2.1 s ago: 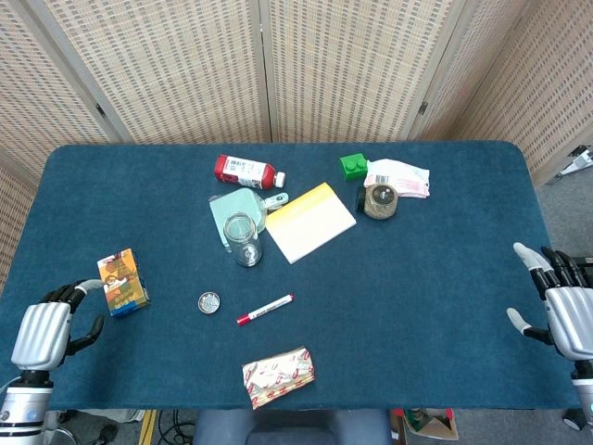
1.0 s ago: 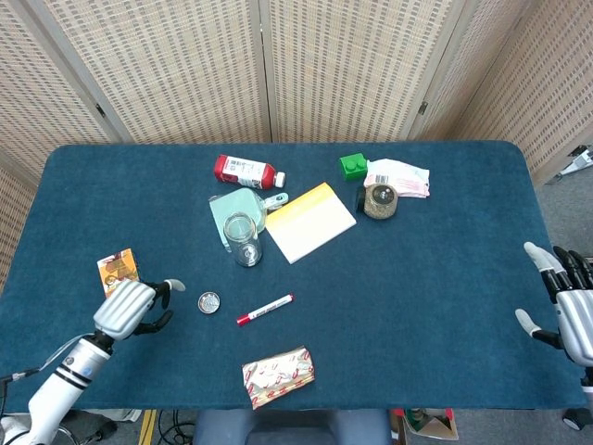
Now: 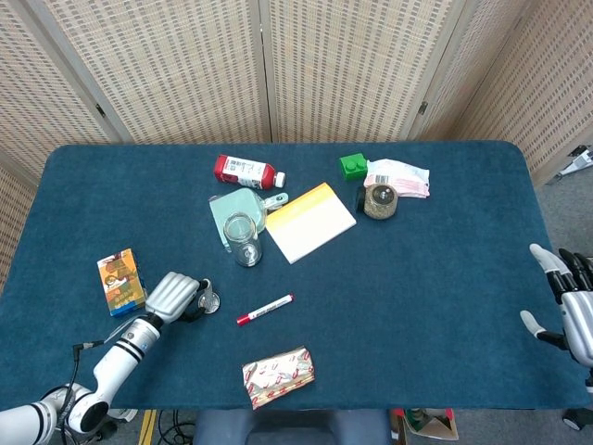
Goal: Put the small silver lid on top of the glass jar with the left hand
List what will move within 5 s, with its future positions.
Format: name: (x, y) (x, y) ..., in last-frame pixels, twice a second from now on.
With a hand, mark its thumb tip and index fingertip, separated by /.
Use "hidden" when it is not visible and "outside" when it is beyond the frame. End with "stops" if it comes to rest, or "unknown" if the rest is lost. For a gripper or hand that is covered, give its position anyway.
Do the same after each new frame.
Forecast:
small silver lid: (209, 302) (209, 302) (209, 302) (210, 302) (208, 293) (208, 265) (218, 243) (232, 228) (237, 224) (238, 225) (239, 228)
left hand: (204, 310)/(208, 304) (205, 310)/(204, 304) (206, 307)/(204, 304) (208, 305)/(208, 303) (207, 295)/(205, 291) (206, 267)/(206, 262) (216, 243)/(216, 238) (231, 227)/(231, 223) (232, 222)/(232, 217) stops
right hand: (522, 312)/(531, 245) (526, 313)/(536, 246) (529, 314)/(539, 246) (531, 314)/(542, 247) (530, 314)/(541, 246) (527, 313)/(537, 246) (527, 313)/(538, 246) (530, 315)/(541, 247) stops

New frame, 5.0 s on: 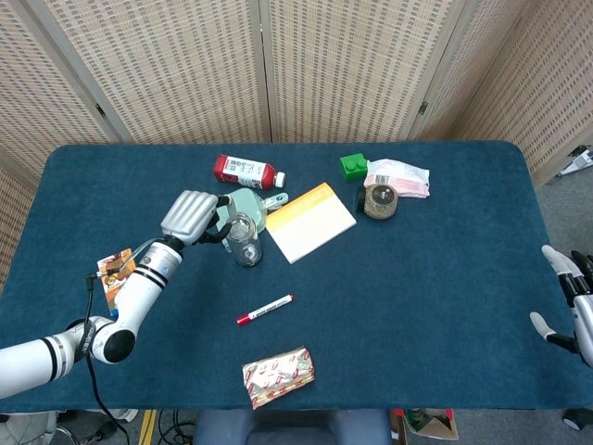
left hand: (230, 225)/(233, 217) (212, 223)/(220, 210) (202, 233)/(210, 219) (219, 245)/(230, 229) (221, 245)/(232, 229) (221, 243)/(232, 227) (220, 245)/(231, 230) (220, 246)/(231, 232) (201, 244)/(211, 228) (169, 240)/(179, 222) (118, 277)/(121, 247)
right hand: (532, 313)/(543, 246) (533, 312)/(543, 245) (530, 312)/(540, 243) (528, 311)/(537, 243) (529, 311)/(538, 244) (532, 312)/(541, 244) (531, 312)/(541, 244) (531, 312)/(542, 244) (531, 311)/(541, 244) (529, 311)/(538, 244) (516, 310)/(520, 244)

